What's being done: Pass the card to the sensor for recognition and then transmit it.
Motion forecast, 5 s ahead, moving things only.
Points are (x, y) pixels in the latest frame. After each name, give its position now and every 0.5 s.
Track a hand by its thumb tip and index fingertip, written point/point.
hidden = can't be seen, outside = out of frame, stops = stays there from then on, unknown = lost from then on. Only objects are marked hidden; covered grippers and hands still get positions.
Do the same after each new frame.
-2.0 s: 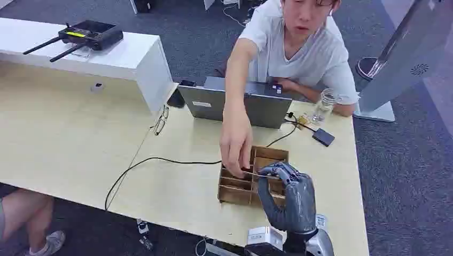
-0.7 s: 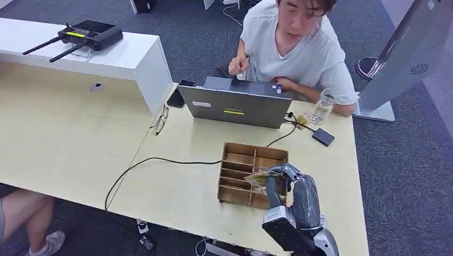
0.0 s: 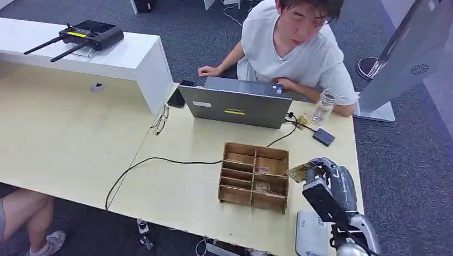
yellow patterned card: (302, 172) (307, 178) (310, 184) (312, 190) (312, 194) (314, 202) (315, 212) (311, 216) (320, 218) (325, 219) (309, 224)
robot hand: (310, 170)/(309, 163) (315, 178)/(315, 169) (318, 183)/(318, 174) (320, 189)/(320, 181) (321, 194)/(320, 185) (323, 202)/(321, 193) (325, 210)/(323, 202) (319, 215)/(318, 206) (327, 219)/(321, 209) (328, 222)/(323, 211) (310, 224)/(306, 217)
human hand on the left: (207, 74)/(199, 75) (208, 79)/(198, 81) (208, 81)/(197, 83) (208, 80)/(197, 82) (209, 79)/(199, 81) (210, 80)/(200, 82) (210, 80)/(200, 83) (210, 80)/(200, 82) (239, 81)/(230, 86) (258, 82)/(250, 89) (258, 82)/(251, 88)

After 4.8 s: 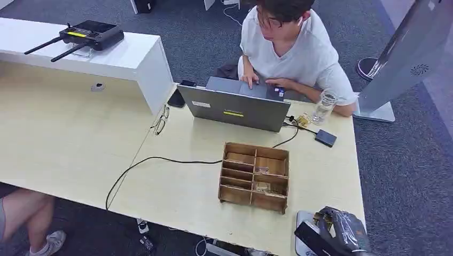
yellow patterned card: (323, 221) (289, 228) (284, 227) (290, 210) (304, 192) (294, 187) (278, 185) (265, 180) (255, 175) (255, 164) (249, 154)
robot hand: (322, 222)/(319, 214) (291, 226)/(287, 220) (288, 223)/(285, 217) (298, 206)/(295, 200) (315, 187)/(309, 181) (308, 182)/(302, 174) (295, 179)/(288, 171) (282, 174)/(276, 166) (271, 166)/(267, 159) (267, 155)/(264, 148) (256, 162)/(265, 137)
human hand on the left: (258, 82)/(251, 88) (257, 81)/(251, 88) (256, 82)/(249, 87) (258, 83)/(251, 89) (260, 83)/(254, 89) (260, 88)/(250, 95) (258, 95)/(245, 102) (266, 127)/(248, 135) (259, 166)/(244, 173) (256, 168)/(247, 175) (252, 157)/(245, 164)

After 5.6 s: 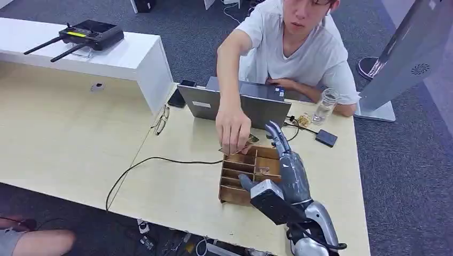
yellow patterned card: (239, 144) (260, 107) (276, 76) hidden hidden hidden hidden hidden hidden hidden hidden
robot hand: (241, 176)/(268, 126) (262, 187)/(276, 132) (281, 198)/(285, 141) (293, 214)/(293, 159) (301, 221)/(296, 169) (304, 211)/(293, 165) (309, 187)/(297, 150) (321, 187)/(318, 145) (325, 187)/(333, 143) (296, 188)/(320, 148) (262, 197)/(298, 148)
human hand on the left: (246, 143)/(240, 149) (263, 103)/(257, 111) (277, 72)/(271, 81) (279, 75)/(273, 82) (276, 78)/(271, 83) (262, 81)/(254, 90) (267, 81)/(257, 88) (266, 81)/(256, 88) (265, 81)/(255, 87) (266, 81)/(256, 89) (268, 83)/(258, 91)

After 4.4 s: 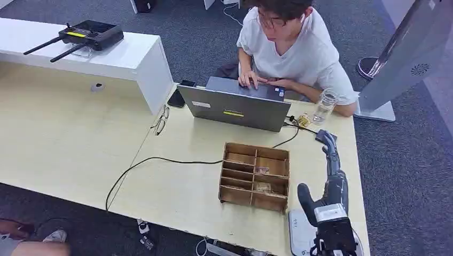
robot hand: (302, 186)/(325, 148) (269, 195)/(302, 148) (259, 204)/(287, 157) (255, 202)/(278, 155) (250, 197)/(271, 150) (246, 192)/(266, 144) (246, 189)/(264, 142) (248, 188)/(264, 141) (250, 186)/(265, 141) (255, 180)/(266, 136) (261, 170)/(268, 127)

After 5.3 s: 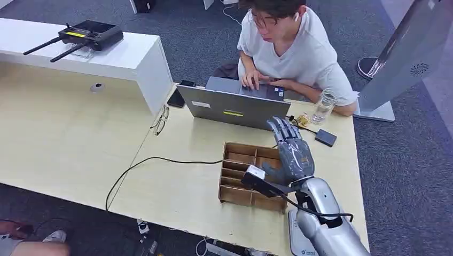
robot hand: (265, 165)/(269, 122) (264, 164)/(268, 120) (264, 163)/(268, 118) (265, 167)/(271, 124) (264, 181)/(273, 139) (258, 196)/(269, 153) (257, 199)/(266, 156) (258, 204)/(267, 161) (263, 202)/(272, 160) (271, 196)/(278, 155) (278, 191)/(285, 150)

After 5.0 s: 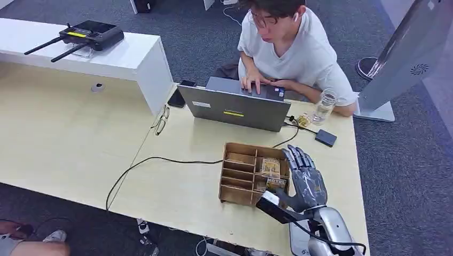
robot hand: (278, 191)/(285, 150) (277, 190)/(285, 149) (263, 191)/(296, 146) (263, 194)/(297, 149) (242, 217)/(259, 171) (233, 221)/(239, 176) (234, 217)/(236, 173) (235, 216)/(236, 173) (234, 217)/(234, 174) (232, 213)/(230, 176) (232, 206)/(228, 188)
human hand on the left: (269, 82)/(258, 93) (269, 83)/(258, 95) (268, 78)/(257, 88) (258, 74)/(250, 81) (251, 73)/(245, 76) outside outside outside outside outside outside

